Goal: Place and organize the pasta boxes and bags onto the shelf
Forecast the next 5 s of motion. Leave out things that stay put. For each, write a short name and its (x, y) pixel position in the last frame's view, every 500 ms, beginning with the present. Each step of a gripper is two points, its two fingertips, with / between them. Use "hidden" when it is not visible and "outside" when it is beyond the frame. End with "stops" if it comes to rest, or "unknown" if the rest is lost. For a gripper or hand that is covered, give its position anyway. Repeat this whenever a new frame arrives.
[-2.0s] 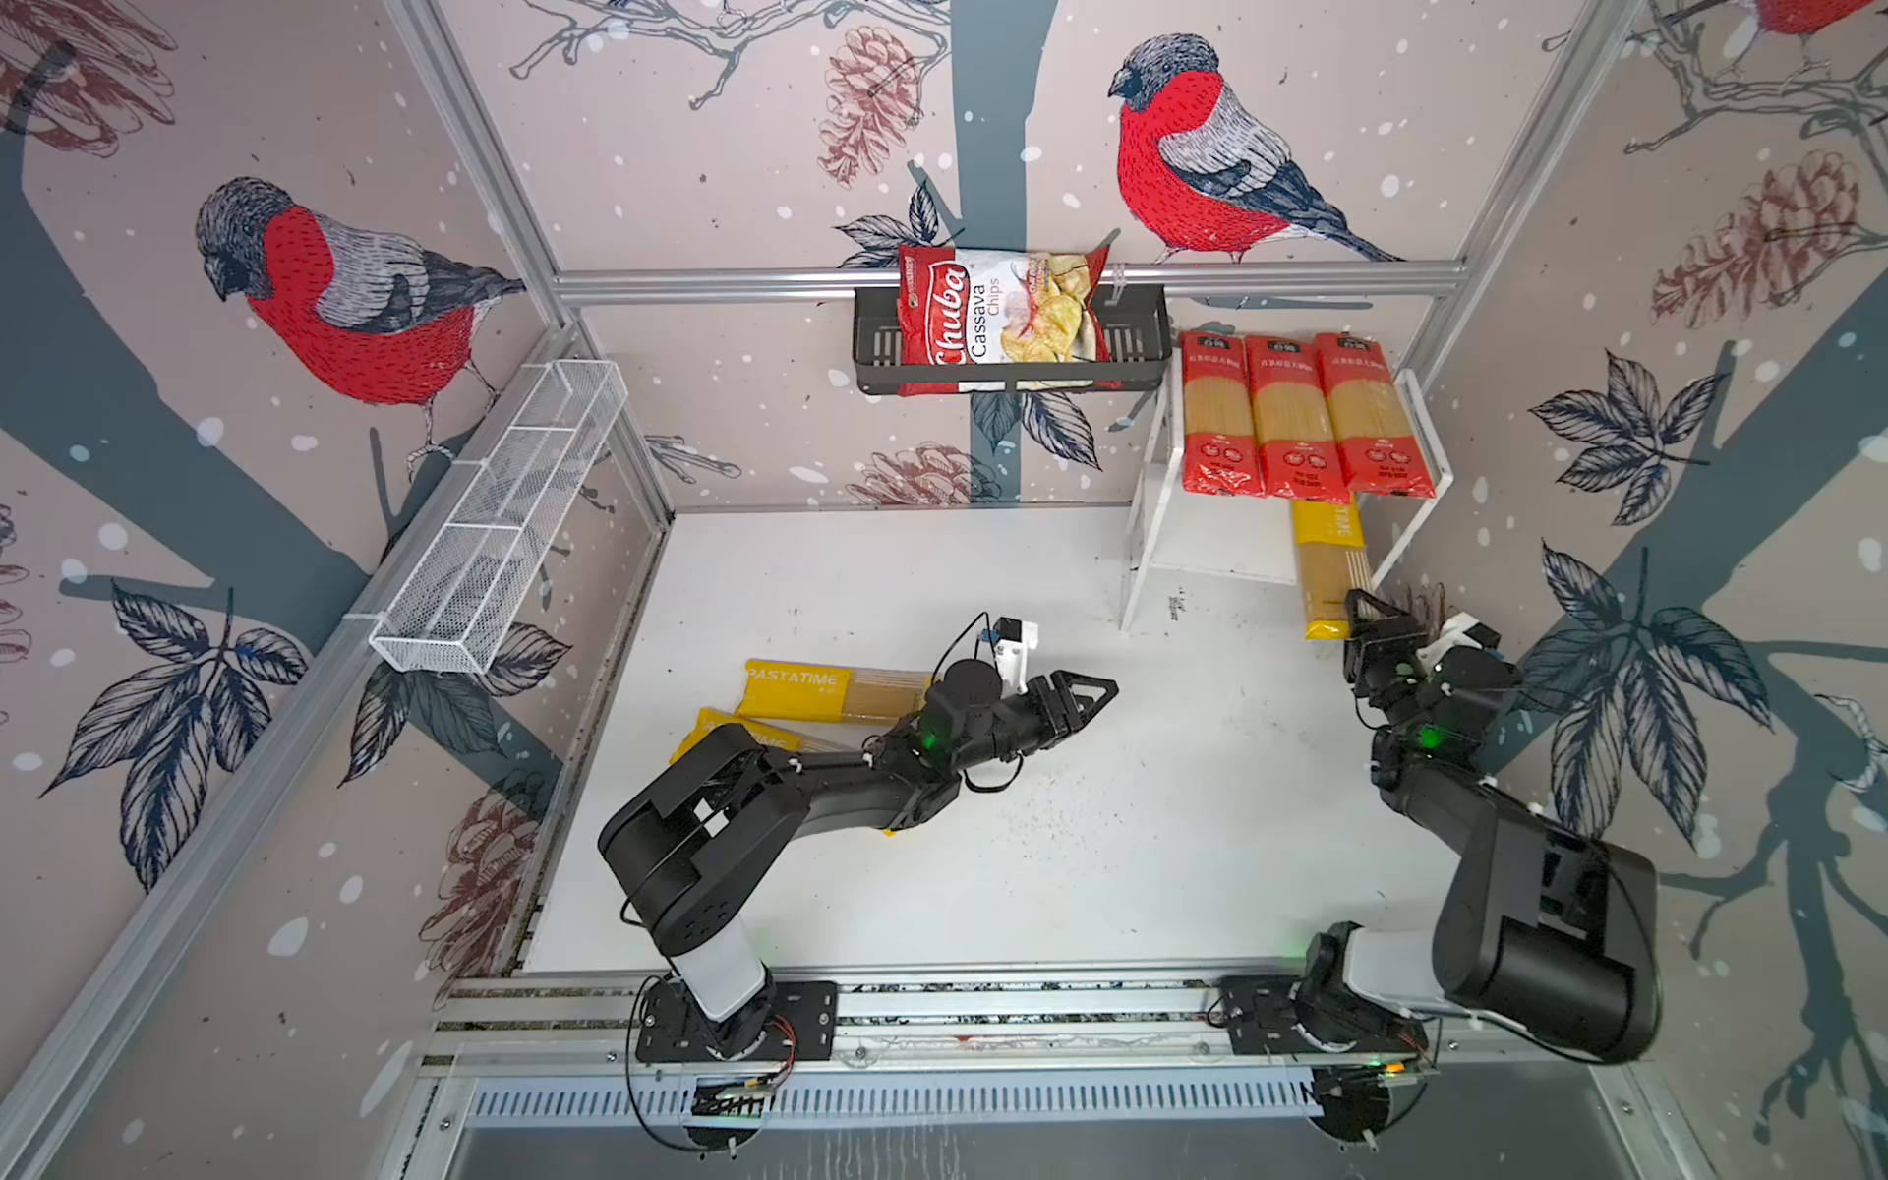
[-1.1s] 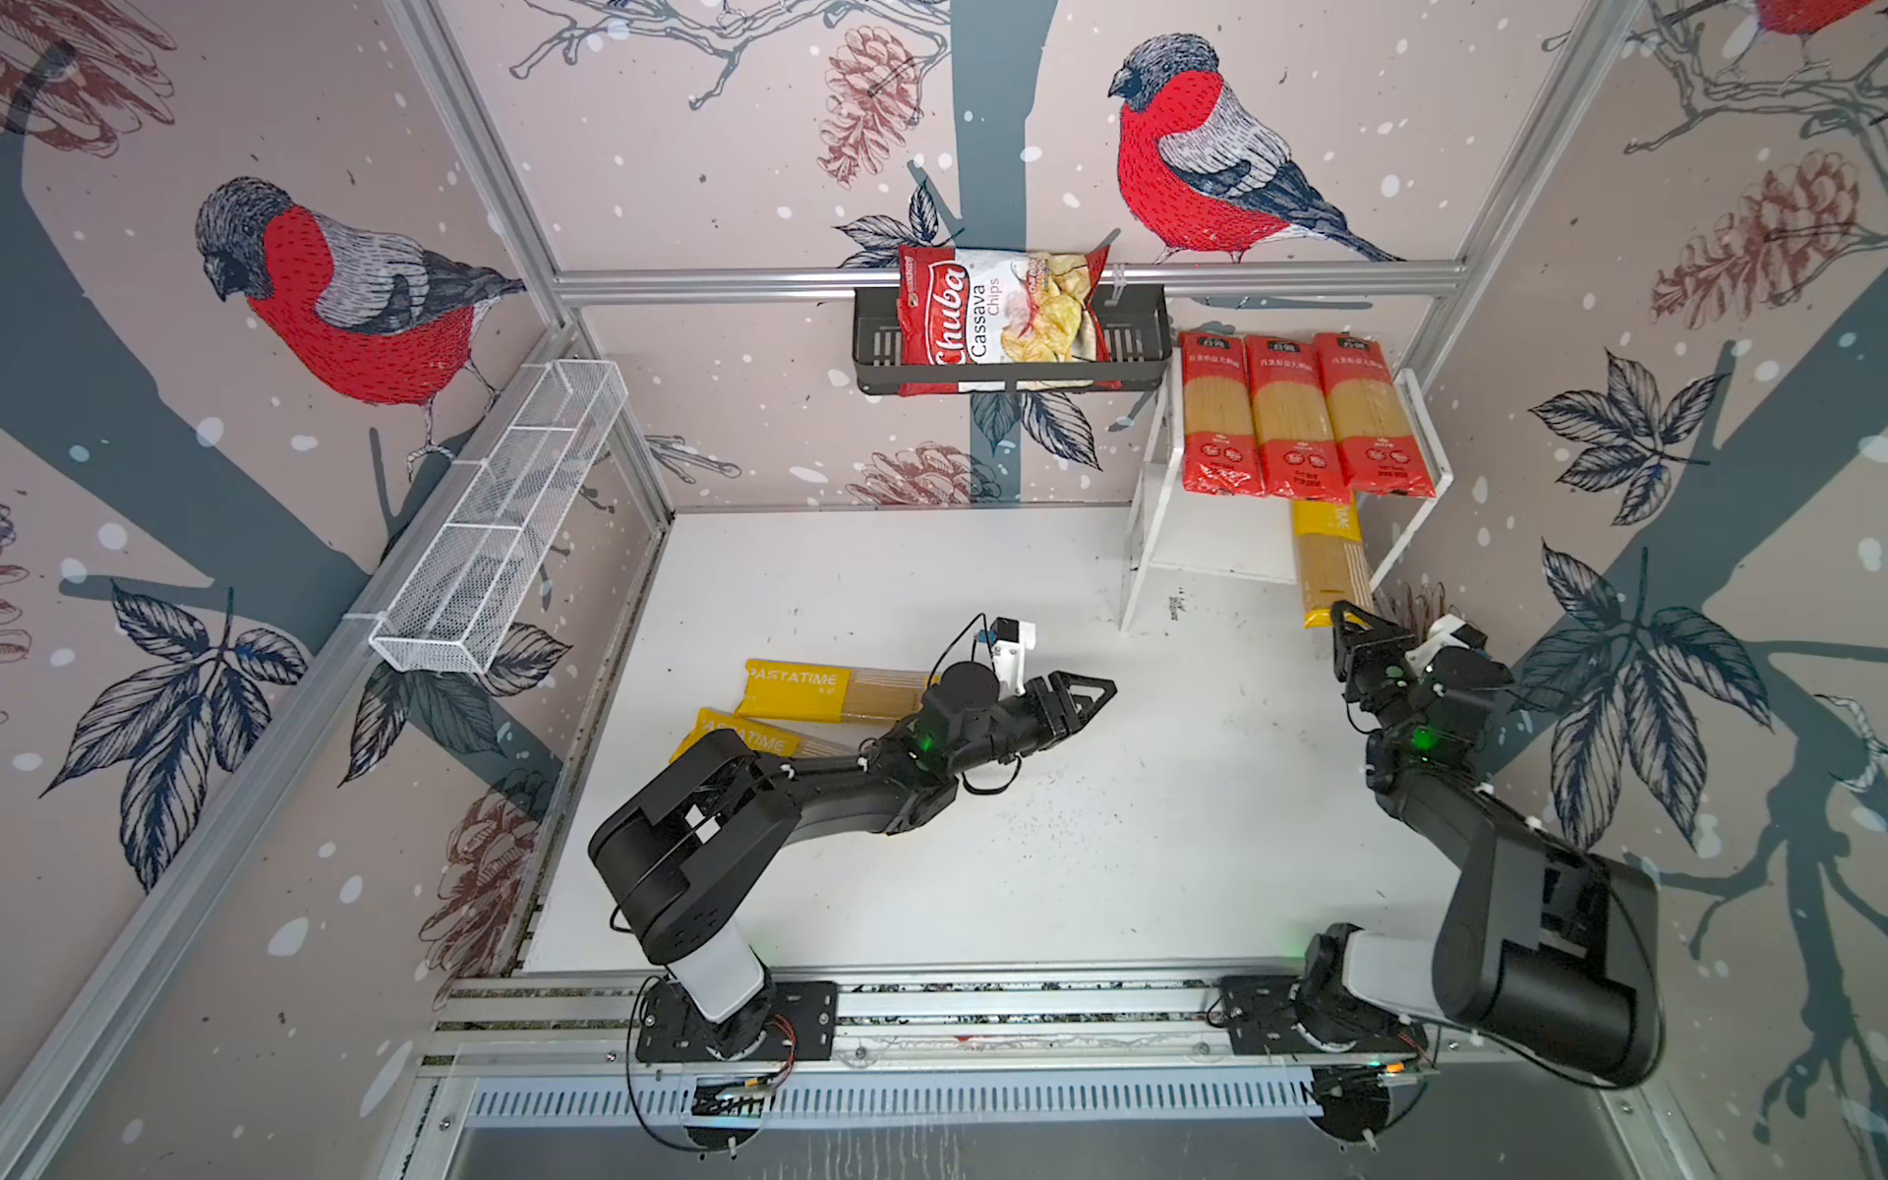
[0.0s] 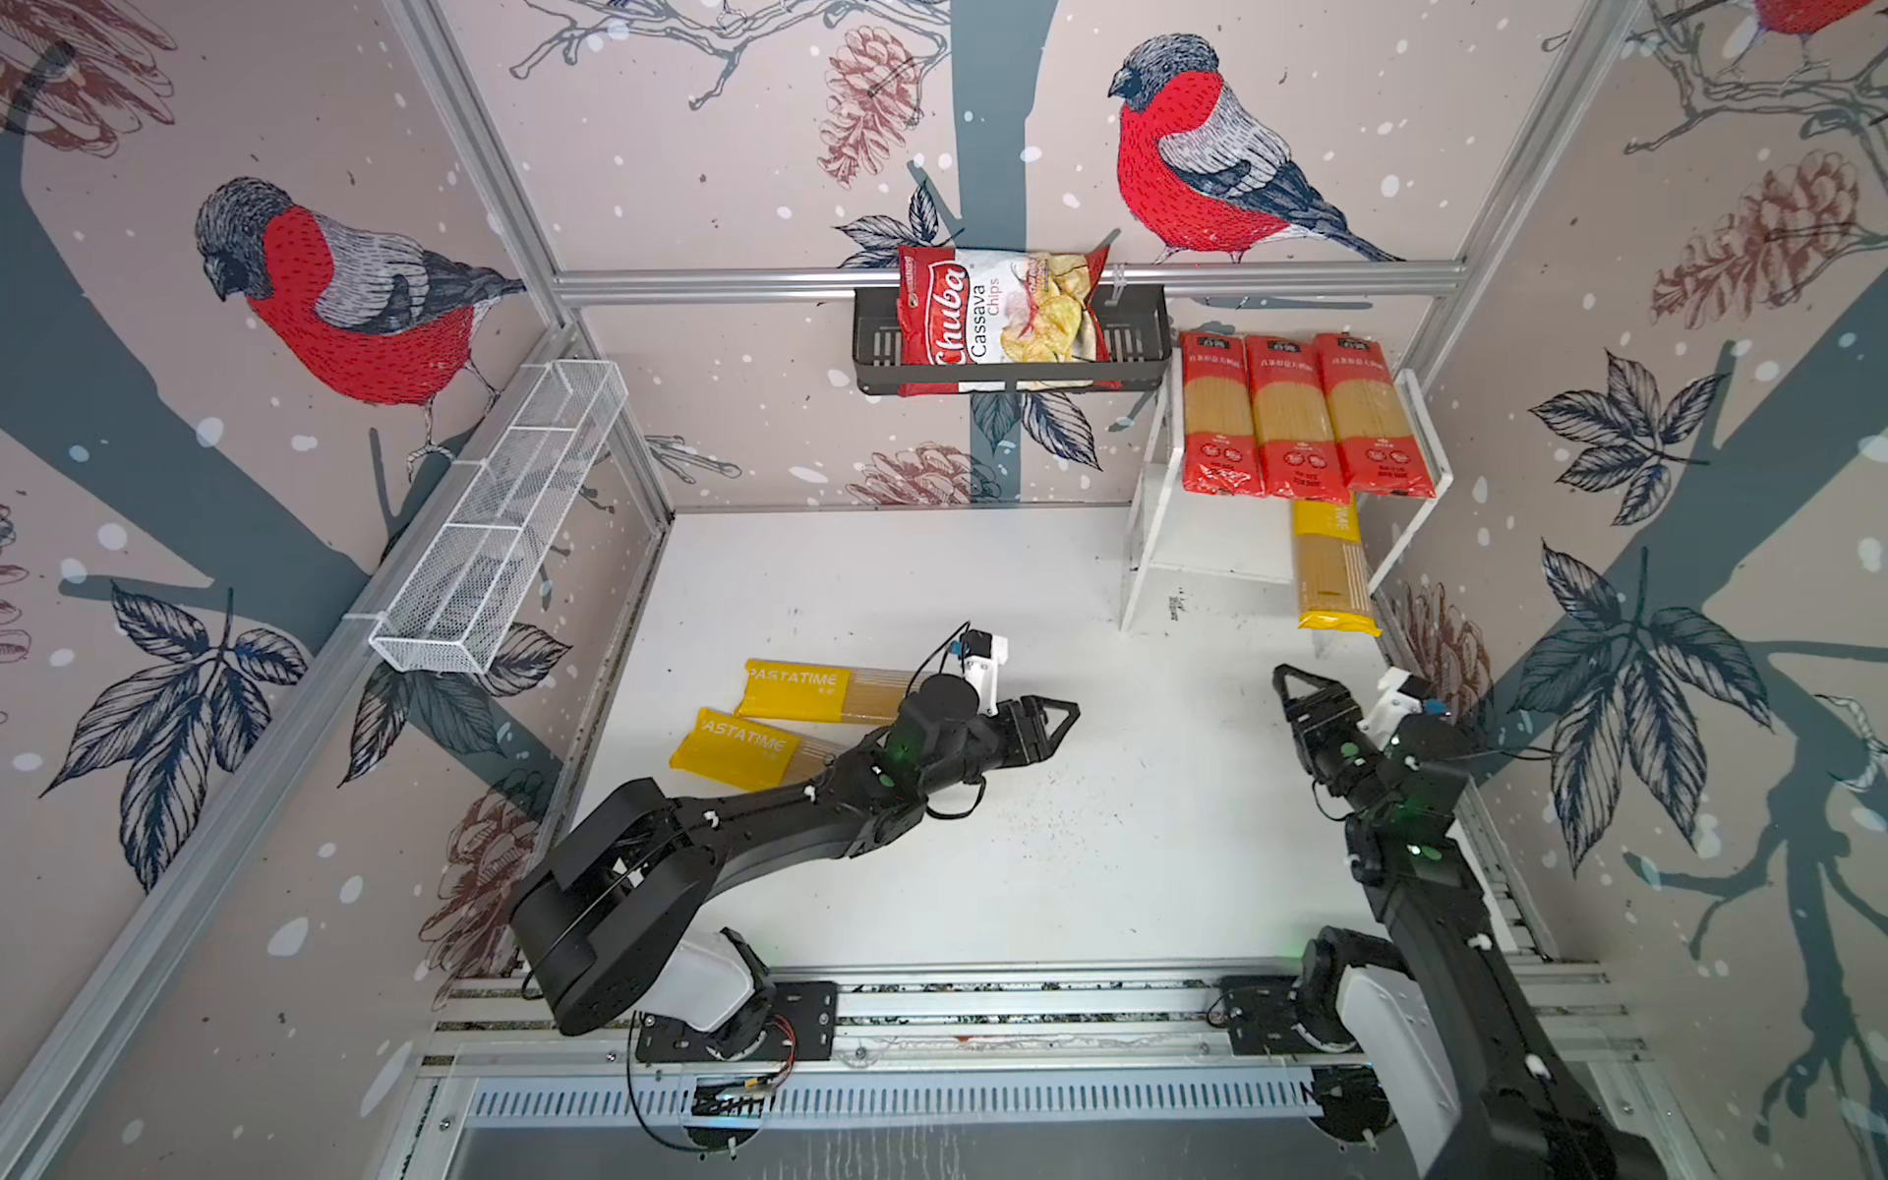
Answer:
robot's left gripper: (1048, 715)/(1077, 710) (986, 743)/(1019, 738) (895, 737)/(930, 727) (864, 758)/(898, 744) (859, 759)/(893, 745) (865, 766)/(897, 751) (899, 770)/(933, 762) (922, 778)/(957, 771) (847, 731)/(883, 717) stops
robot's right gripper: (1279, 669)/(1289, 701) (1137, 738)/(1165, 761) (983, 750)/(1019, 758) (925, 713)/(959, 722) (907, 704)/(920, 710) (964, 718)/(965, 719) (1097, 790)/(1098, 792) (1094, 774)/(1100, 779) (944, 716)/(965, 728) (893, 708)/(912, 719) (915, 716)/(917, 717)

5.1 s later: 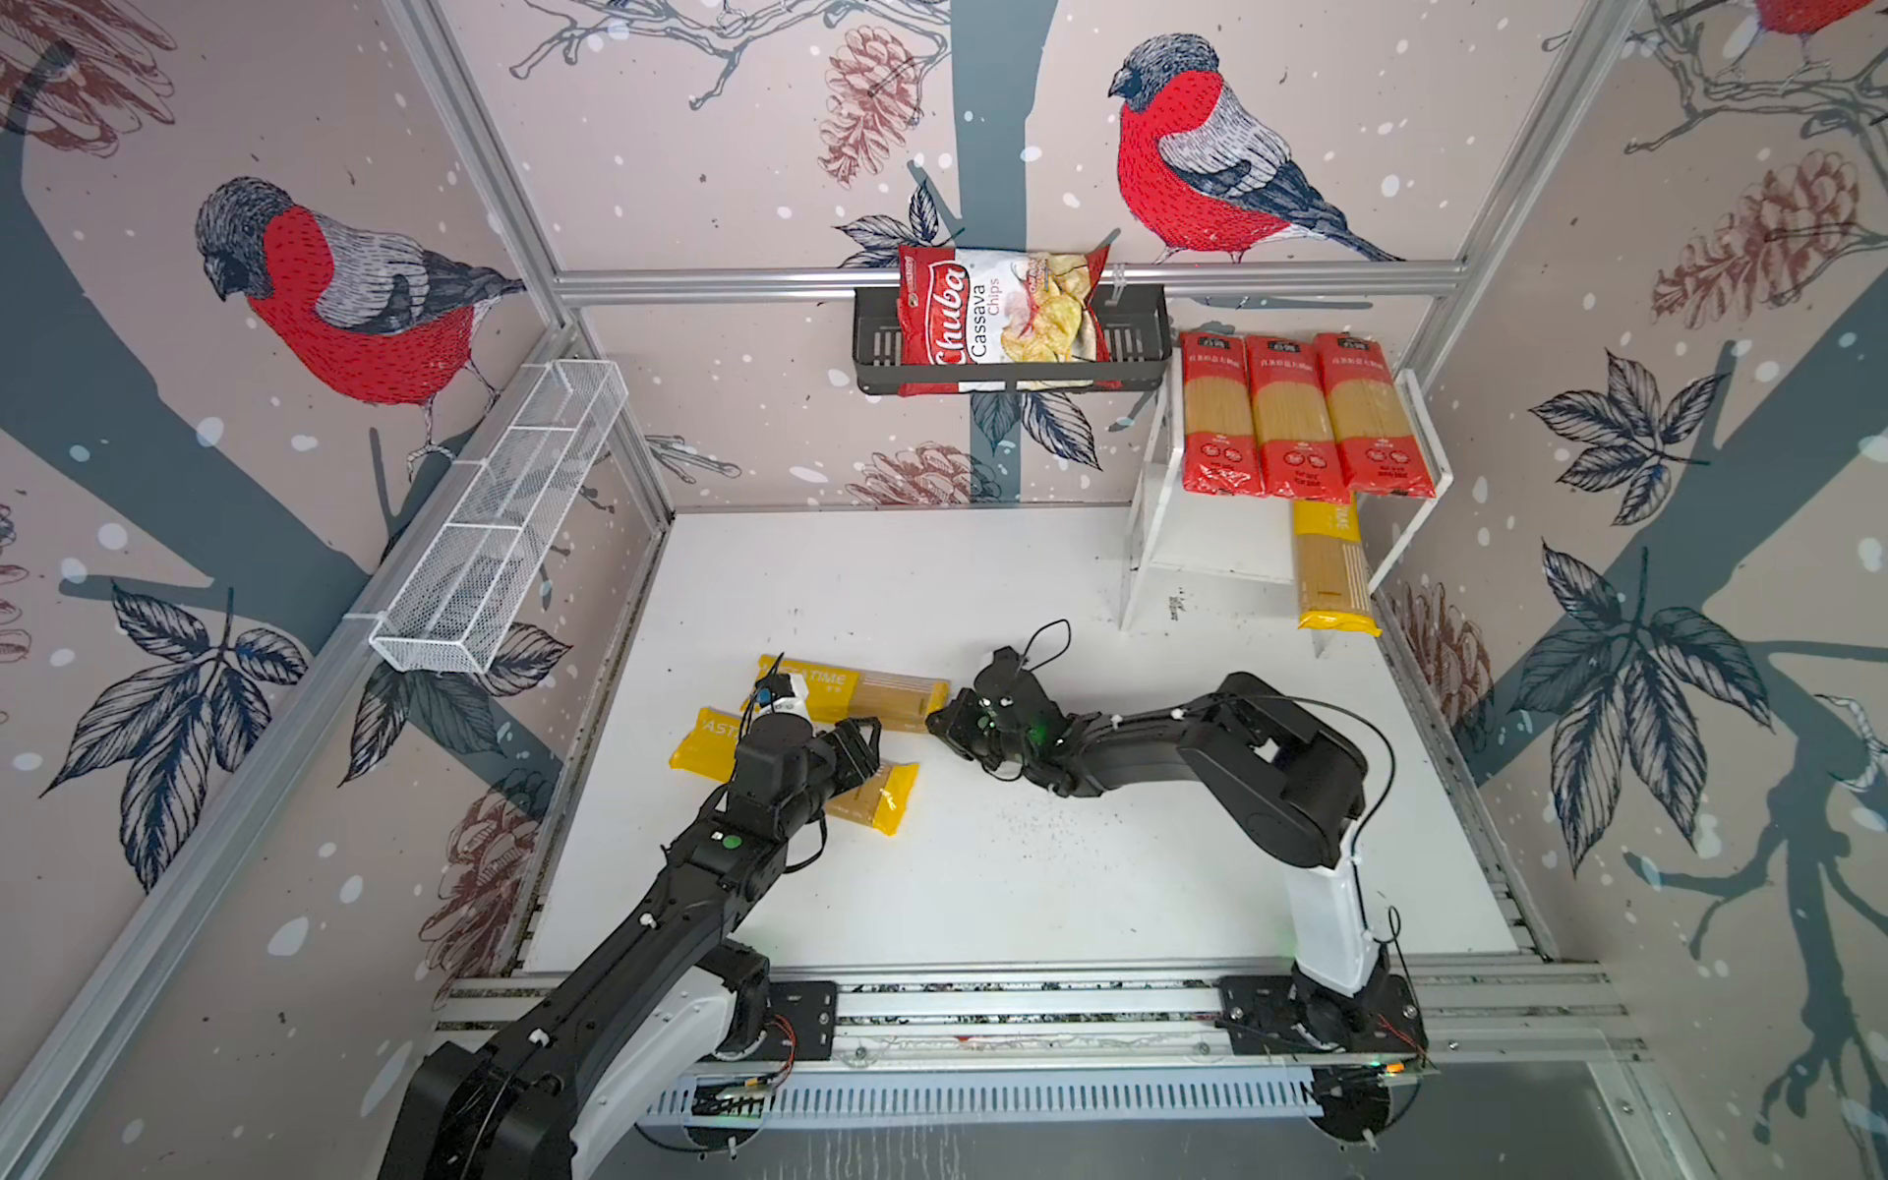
yellow spaghetti bag: (853, 693) (985, 720) (1041, 779) (1036, 776) (1033, 776) (1018, 785) (1040, 759) (1071, 716) (1091, 709) (1123, 700) (1176, 687)
robot's left gripper: (842, 739)/(876, 723) (911, 769)/(947, 758) (976, 773)/(1010, 763) (970, 803)/(1006, 794) (992, 790)/(1017, 778) (989, 787)/(1000, 781) (981, 743)/(1006, 737) (1016, 692)/(1046, 691) (1078, 683)/(1093, 681) (1123, 673)/(1128, 672) (1178, 663)/(1184, 662)
robot's right gripper: (929, 718)/(931, 720) (1061, 757)/(1063, 760) (1083, 845)/(1100, 851) (1088, 754)/(1124, 765) (1043, 758)/(1068, 764) (1029, 788)/(1037, 792) (1053, 769)/(1054, 770) (1089, 723)/(1090, 723) (1103, 721)/(1104, 721) (1138, 717)/(1148, 725) (1201, 723)/(1217, 752)

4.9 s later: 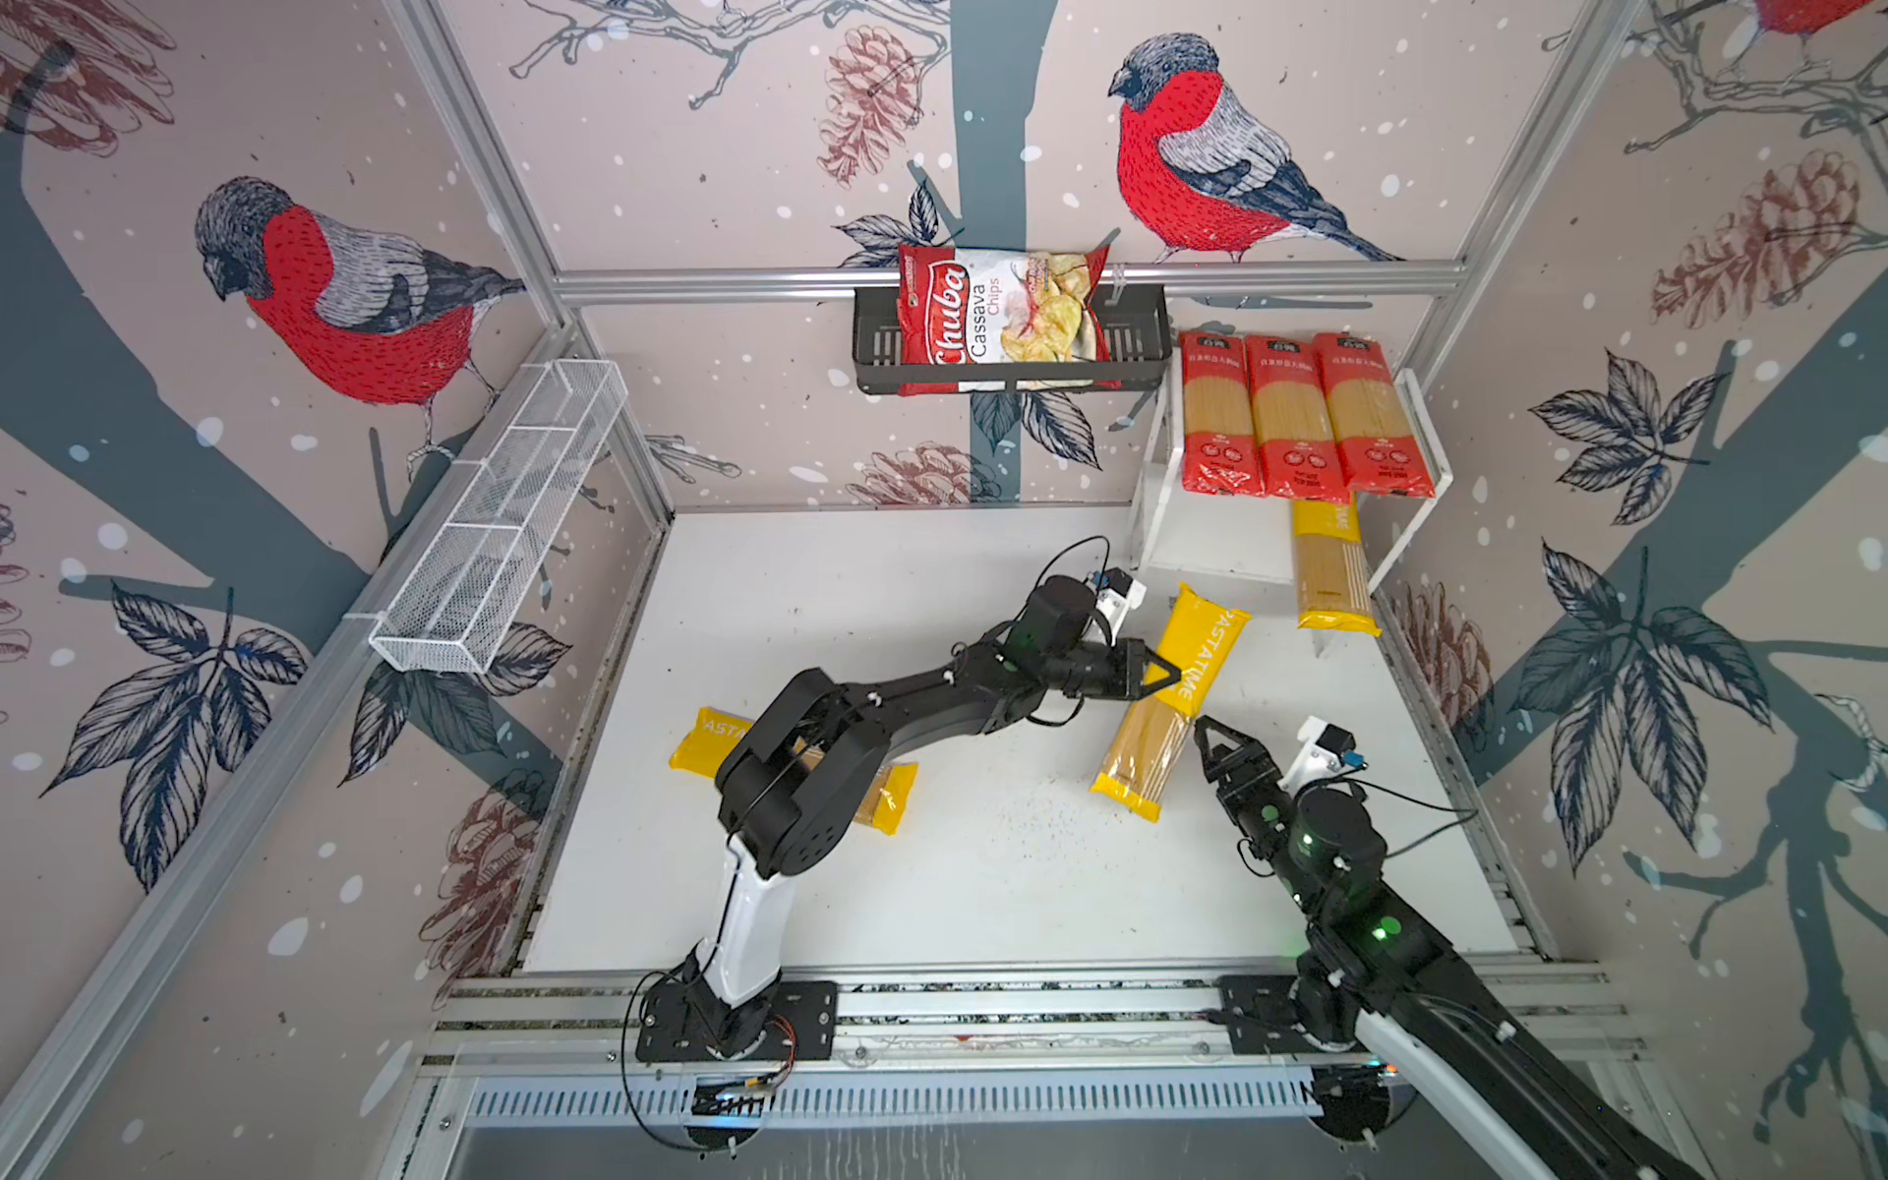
yellow spaghetti bag: (1168, 702) (1207, 628) (1209, 617) (1226, 598) (1245, 573) (1265, 544) (1271, 532) (1268, 540) stops
robot's left gripper: (1174, 673)/(1181, 673) (1205, 602)/(1211, 600) (1203, 590)/(1207, 586) (1213, 585)/(1217, 580) (1175, 593)/(1194, 575) (1129, 647)/(1148, 634) (1084, 671)/(1104, 661) (1069, 664)/(1089, 655) (1051, 671)/(1073, 663) (985, 685)/(1014, 678) (869, 744)/(908, 730)
robot's right gripper: (1200, 721)/(1215, 747) (1199, 724)/(1212, 757) (1227, 698)/(1226, 731) (1229, 671)/(1228, 682) (1266, 631)/(1266, 641) (1280, 591)/(1279, 601) (1284, 575)/(1283, 590) (1278, 575)/(1277, 611) (1245, 598)/(1247, 636) (1148, 661)/(1163, 690) (1035, 734)/(1070, 748)

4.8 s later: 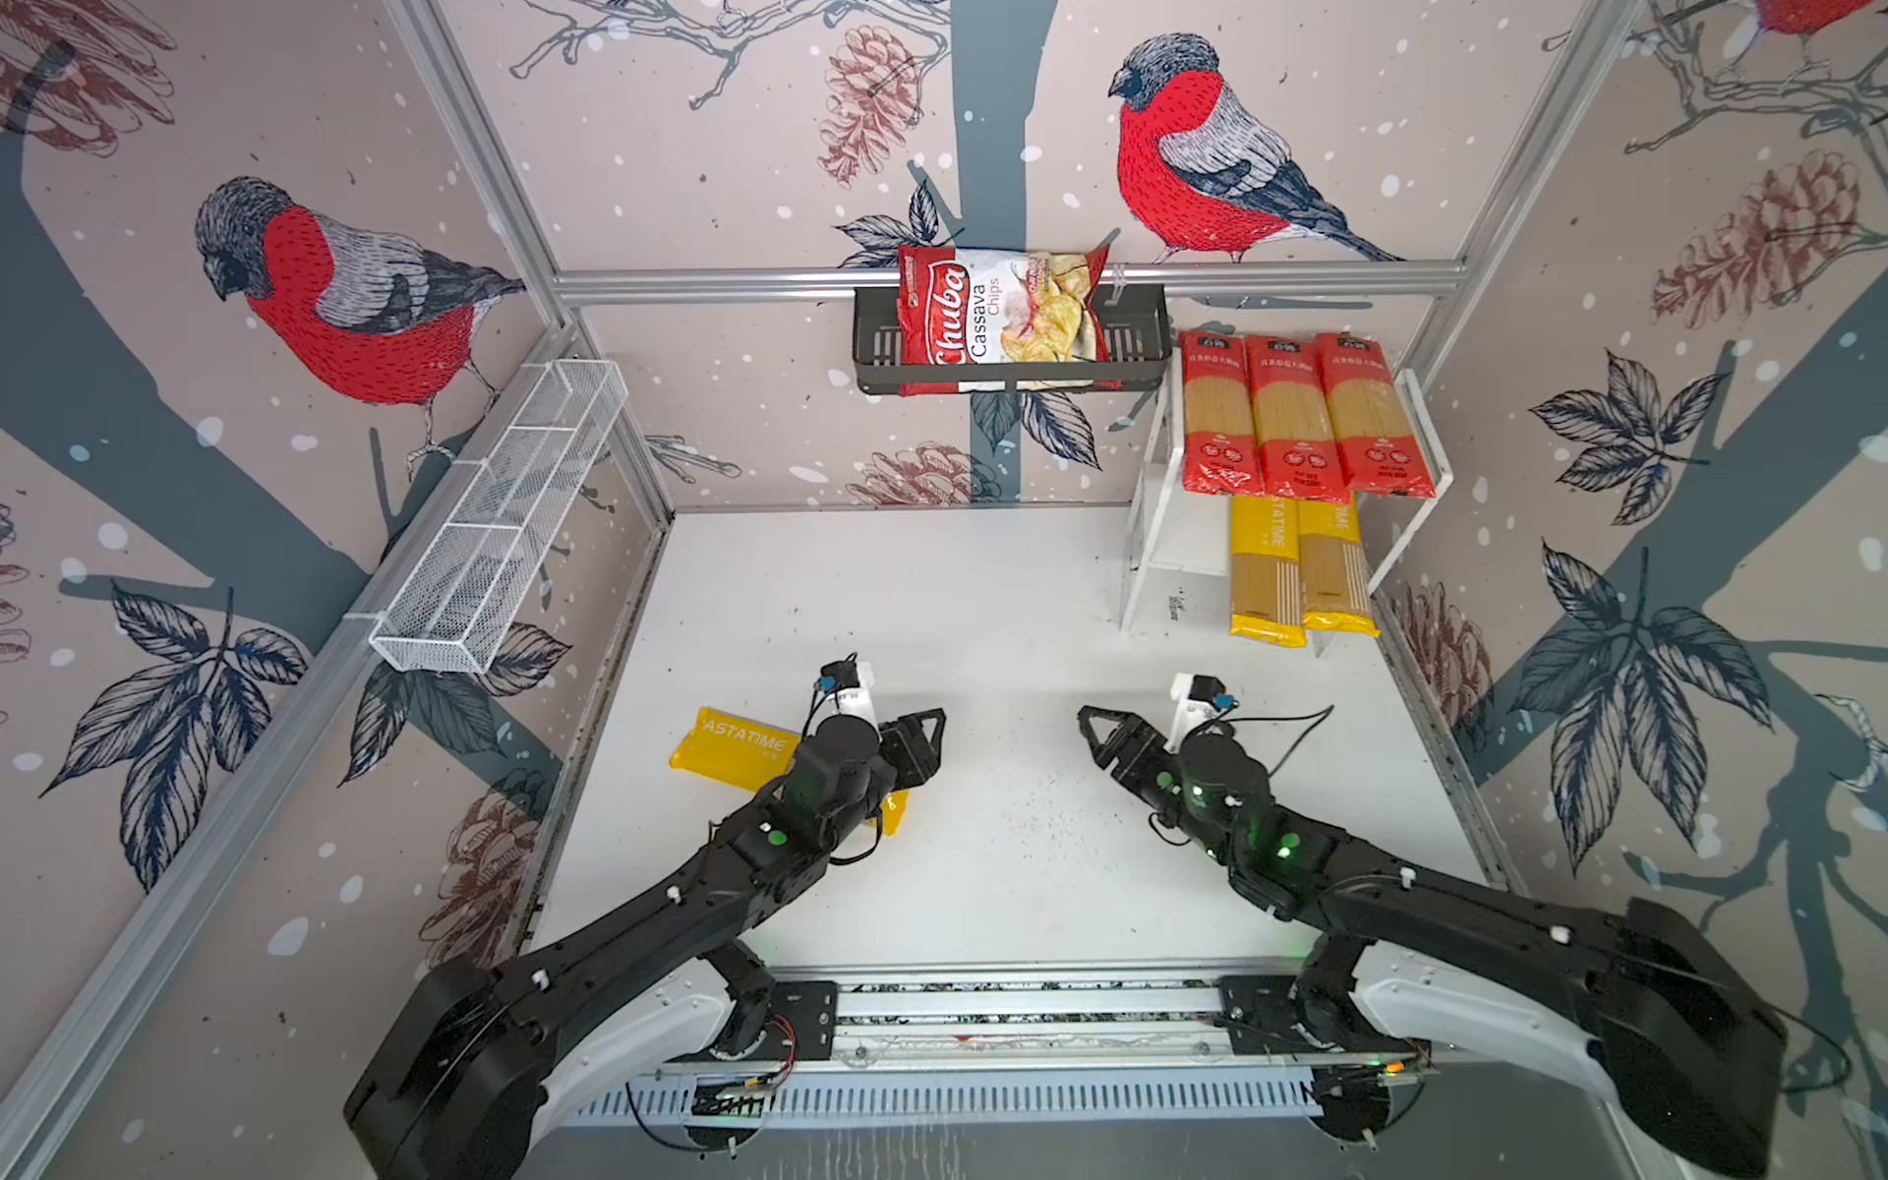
yellow spaghetti bag: (794, 770) (794, 770) (789, 771) (785, 773) (782, 776) (782, 776) (860, 778) (938, 780) (992, 781) (1000, 781) (1028, 779)
robot's left gripper: (908, 724)/(941, 714) (819, 774)/(858, 751) (807, 808)/(841, 781) (803, 814)/(835, 787) (806, 801)/(842, 773) (798, 815)/(832, 788) (820, 805)/(832, 795) (877, 787)/(897, 775) (941, 791)/(966, 780) (973, 783)/(985, 778) (987, 773)/(999, 769)
robot's right gripper: (1083, 711)/(1110, 732) (941, 749)/(981, 750) (884, 747)/(920, 746) (854, 754)/(874, 755) (877, 746)/(878, 747) (884, 764)/(909, 767) (863, 778)/(865, 778) (990, 786)/(993, 786) (1038, 802)/(1063, 809) (993, 769)/(1010, 775) (1020, 785)/(1026, 787)

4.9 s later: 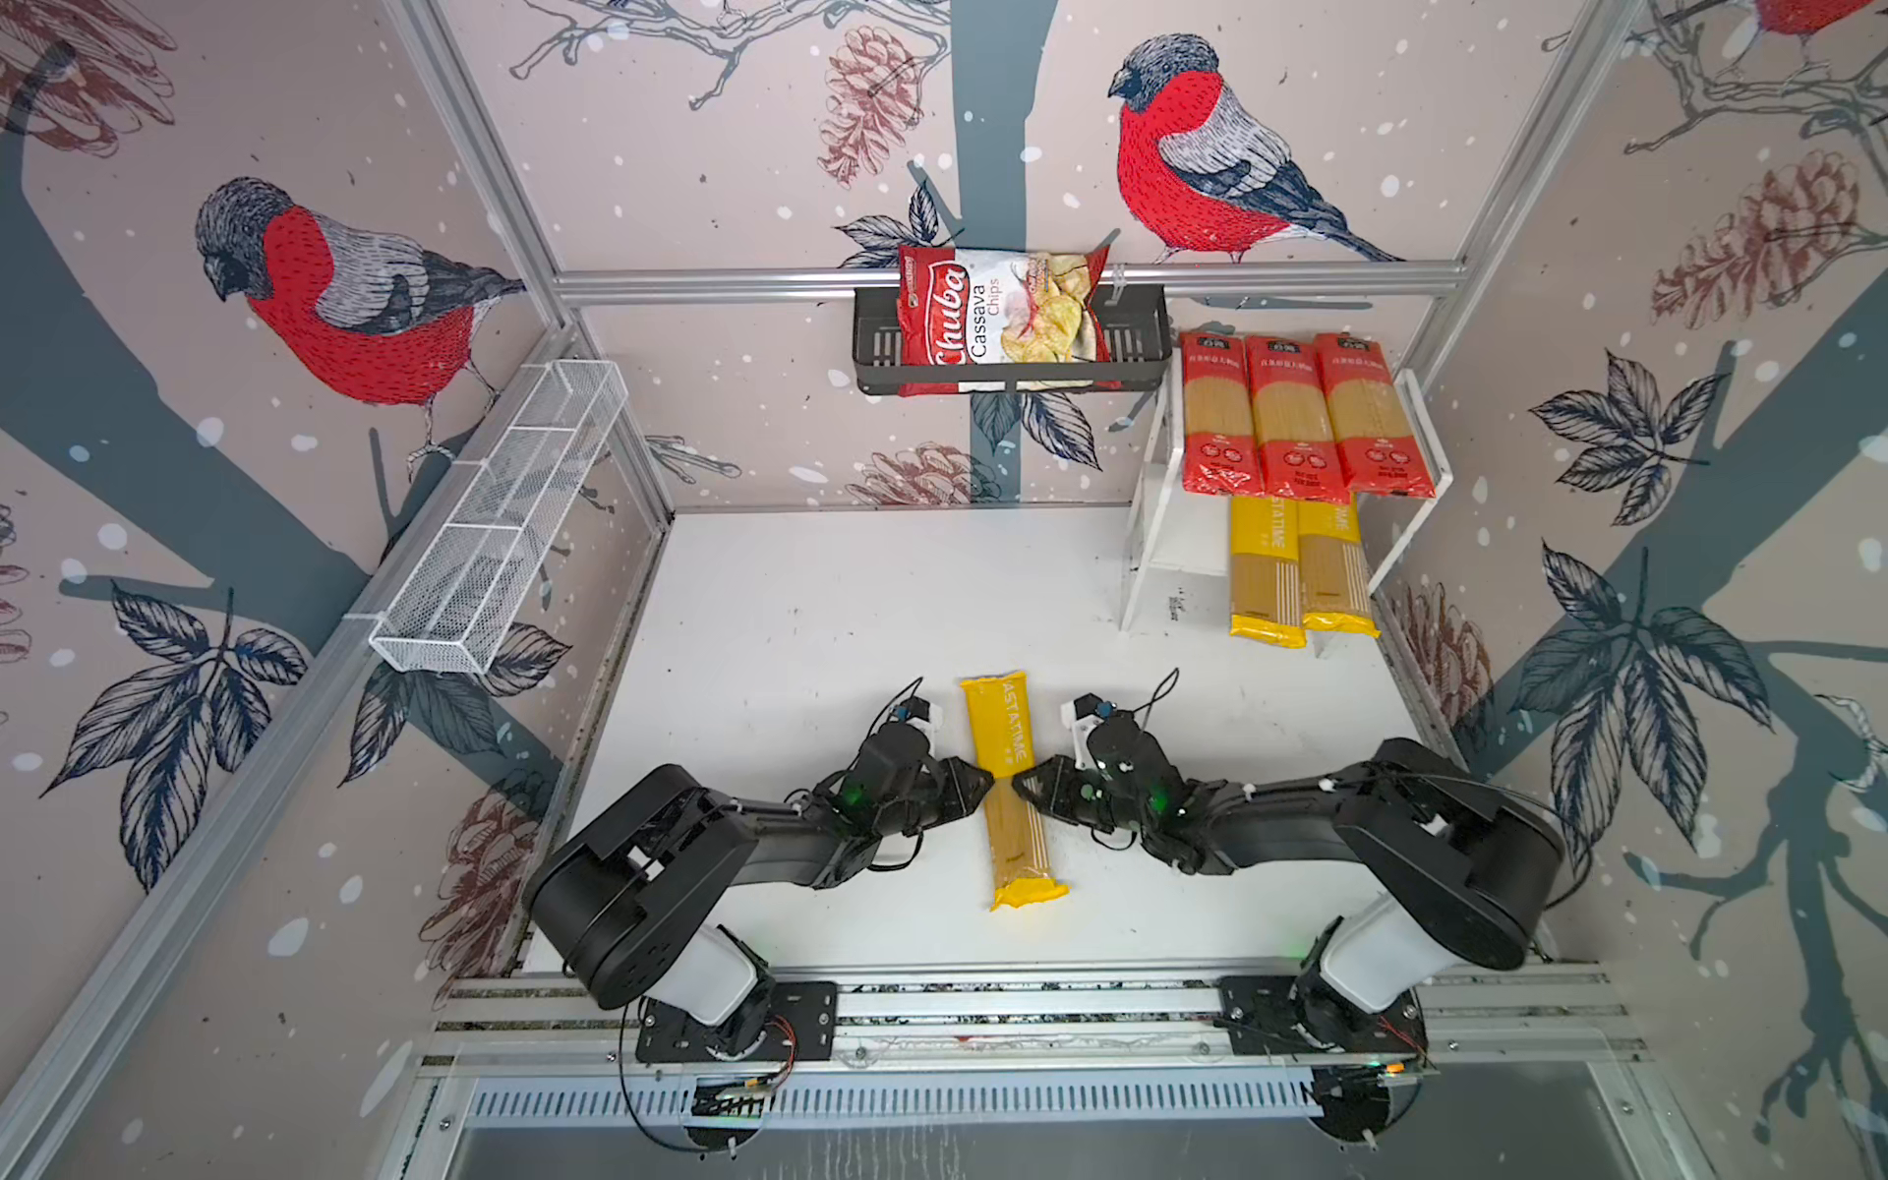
yellow spaghetti bag: (1012, 788) (1094, 745) (1170, 701) (1210, 648) (1194, 591) (1184, 569) (1185, 549) (1183, 534) stops
robot's left gripper: (982, 782)/(992, 778) (1009, 730)/(1036, 724) (1075, 736)/(1105, 736) (1112, 708)/(1143, 708) (1144, 664)/(1170, 659) (1171, 655)/(1176, 652) (1179, 608)/(1186, 603) (1175, 593)/(1188, 585) (1187, 584)/(1201, 580) (1178, 585)/(1191, 583) (1163, 586)/(1190, 581)
robot's right gripper: (1013, 782)/(1019, 784) (1088, 721)/(1092, 723) (1176, 702)/(1180, 706) (1211, 636)/(1215, 641) (1194, 583)/(1196, 588) (1200, 565)/(1212, 583) (1240, 608)/(1255, 624) (1243, 664)/(1251, 671) (1242, 638)/(1250, 645) stops

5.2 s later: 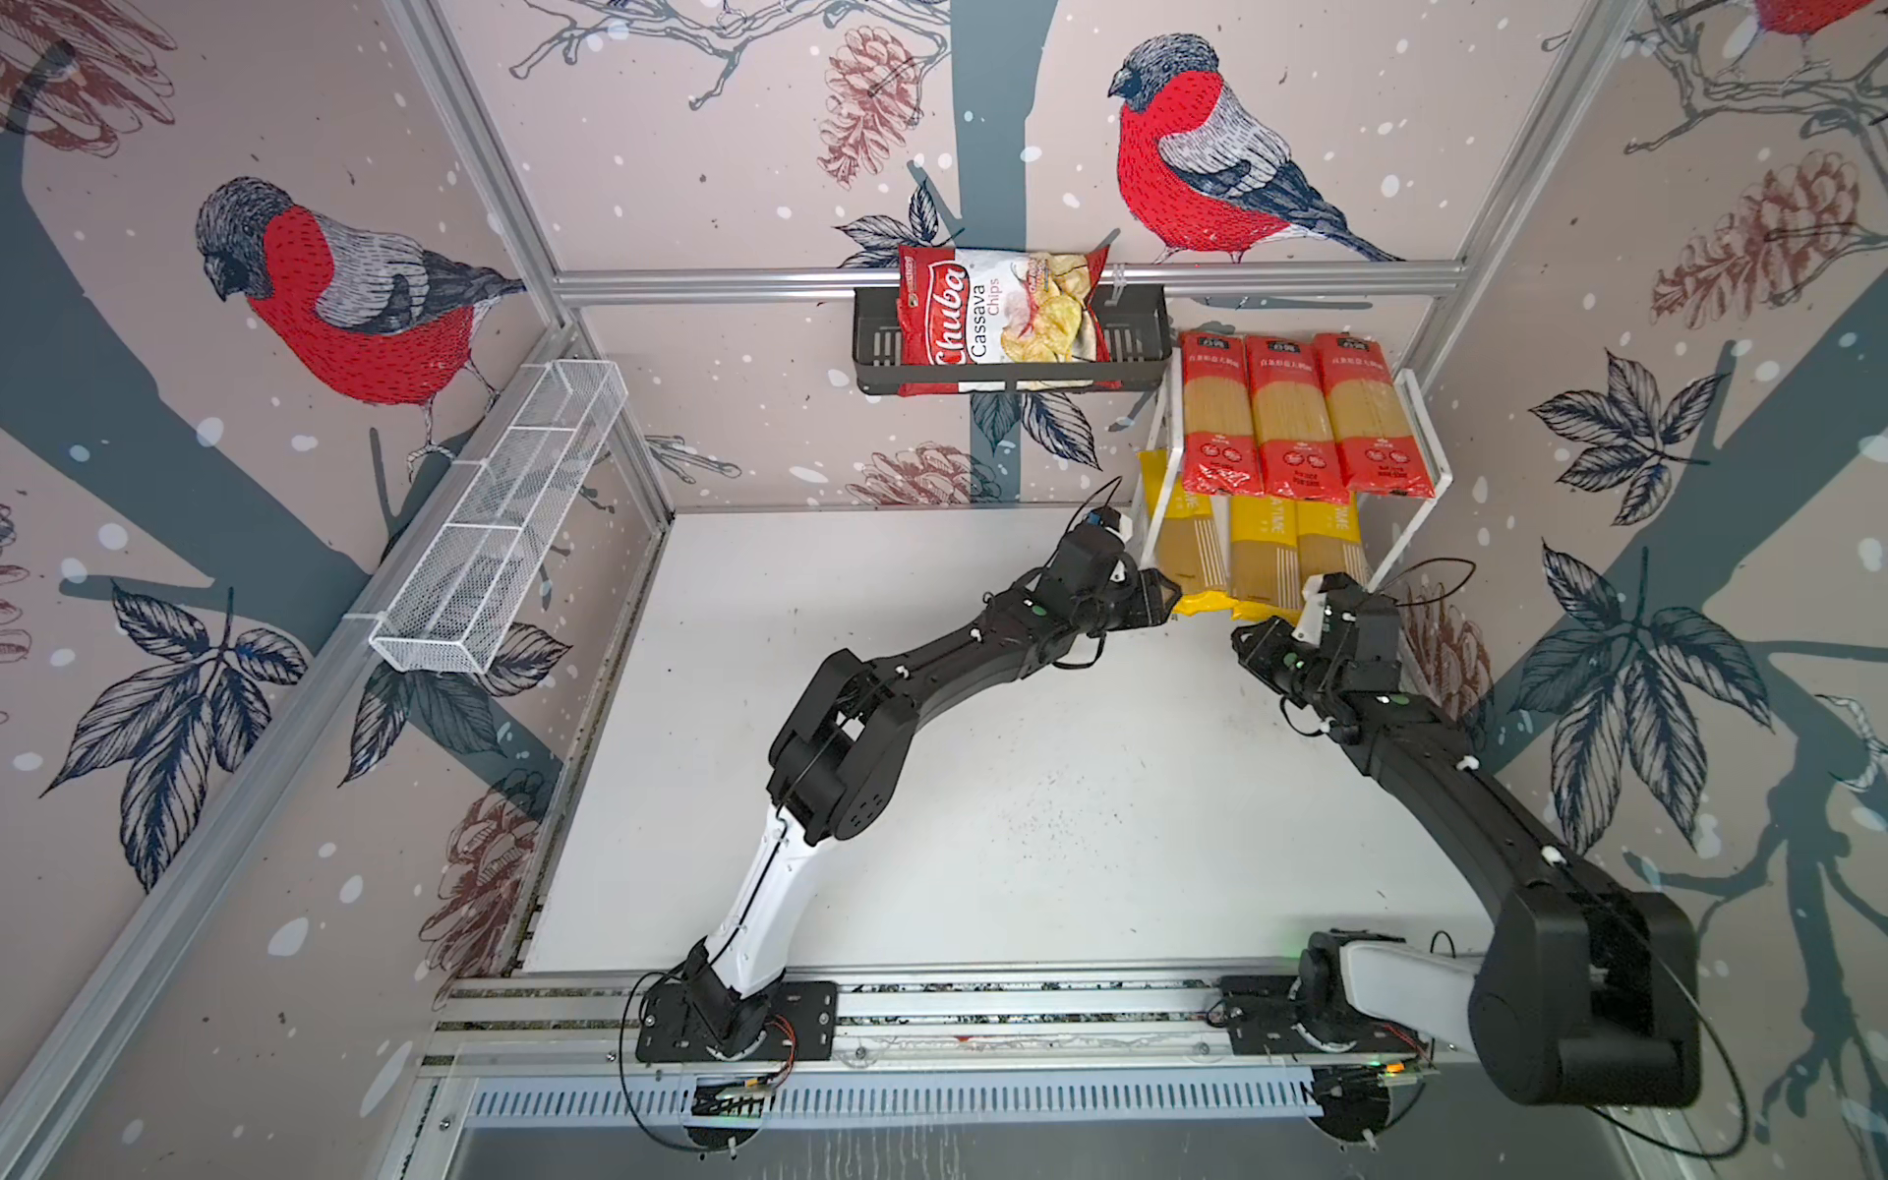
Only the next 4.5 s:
robot's left gripper: (1148, 597)/(1181, 592) (1085, 669)/(1130, 671) (899, 668)/(955, 679) (712, 679)/(781, 662) stops
robot's right gripper: (1233, 632)/(1243, 640) (1208, 648)/(1222, 656) (1278, 637)/(1326, 659) (1342, 687)/(1391, 720) (1333, 685)/(1386, 719) (1301, 667)/(1358, 693) (1284, 652)/(1356, 681) stops

